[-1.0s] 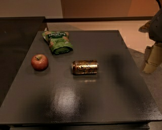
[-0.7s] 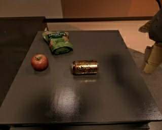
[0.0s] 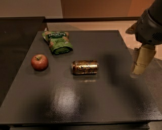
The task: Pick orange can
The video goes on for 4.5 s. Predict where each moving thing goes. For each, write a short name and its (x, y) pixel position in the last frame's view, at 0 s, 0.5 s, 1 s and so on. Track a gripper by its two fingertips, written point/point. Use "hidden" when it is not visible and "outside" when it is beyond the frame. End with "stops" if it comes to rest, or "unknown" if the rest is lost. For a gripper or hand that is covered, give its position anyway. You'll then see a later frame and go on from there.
orange can: (85, 68) (85, 68) (85, 68) (85, 68) (85, 68) (85, 68) (86, 69) (85, 67) (85, 61) (85, 56)
robot gripper: (134, 77)/(126, 32) (121, 77)/(113, 35) (109, 78)/(100, 38) (99, 79)/(90, 42) (95, 84)/(85, 48) (91, 85)/(83, 55) (87, 79)/(85, 63) (86, 75)/(84, 61) (87, 69)/(84, 55) (87, 65)/(84, 51)

